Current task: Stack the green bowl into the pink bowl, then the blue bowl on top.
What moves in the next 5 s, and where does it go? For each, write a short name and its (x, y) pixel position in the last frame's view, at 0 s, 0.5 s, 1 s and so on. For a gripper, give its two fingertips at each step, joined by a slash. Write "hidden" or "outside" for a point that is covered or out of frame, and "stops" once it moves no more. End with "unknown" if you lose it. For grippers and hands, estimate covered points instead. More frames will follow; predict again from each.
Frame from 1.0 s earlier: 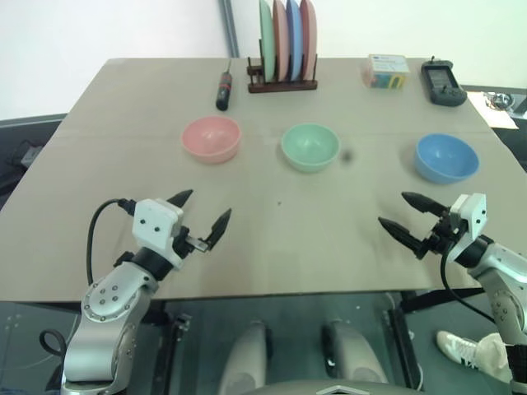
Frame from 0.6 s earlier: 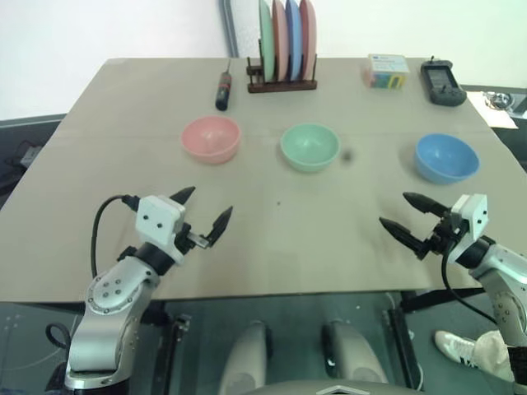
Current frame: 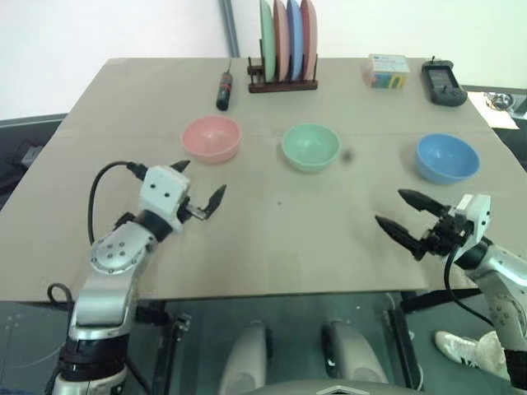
pink bowl: (212, 139) (213, 138) (218, 136) (246, 164) (273, 191) (287, 204) stops
green bowl: (310, 147) (313, 147) (317, 147) (316, 147) (314, 147) (314, 147) (307, 146) (310, 146) (307, 139) (297, 150) (284, 187)
left gripper: (190, 160)/(226, 185) (201, 139)/(226, 156) (229, 142)/(244, 159) (256, 175)/(265, 191) (284, 207)/(286, 223) (290, 182)/(296, 225) (220, 178)/(245, 202) (187, 193)/(220, 213) (179, 196)/(215, 220) (178, 189)/(213, 215) (191, 179)/(221, 208)
right gripper: (398, 190)/(375, 216) (377, 182)/(356, 214) (370, 167)/(345, 203) (372, 169)/(347, 205) (375, 170)/(349, 207) (380, 175)/(357, 211) (370, 143)/(357, 178) (315, 136)/(314, 169) (311, 149)/(309, 164) (299, 166)/(300, 182) (309, 190)/(314, 205)

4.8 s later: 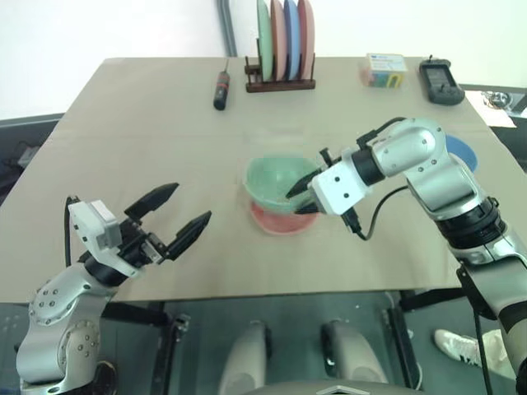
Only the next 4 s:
green bowl: (282, 184) (286, 191) (289, 198) (290, 202) (287, 202) stops
blue bowl: (445, 157) (447, 158) (449, 158) (439, 154) (388, 132) (330, 131) (289, 165) (285, 193) (285, 194)
left gripper: (179, 184)/(211, 211) (209, 171)/(236, 203) (240, 159)/(262, 194) (254, 153)/(274, 191) (236, 163)/(258, 197) (213, 178)/(235, 209) (197, 192)/(218, 223) (191, 199)/(214, 226) (179, 207)/(206, 231)
right gripper: (286, 197)/(294, 212) (344, 179)/(344, 195) (402, 162)/(393, 178) (424, 156)/(413, 171) (378, 143)/(368, 159) (328, 148)/(319, 167) (305, 159)/(297, 189) (354, 157)/(344, 196) (417, 173)/(401, 202)

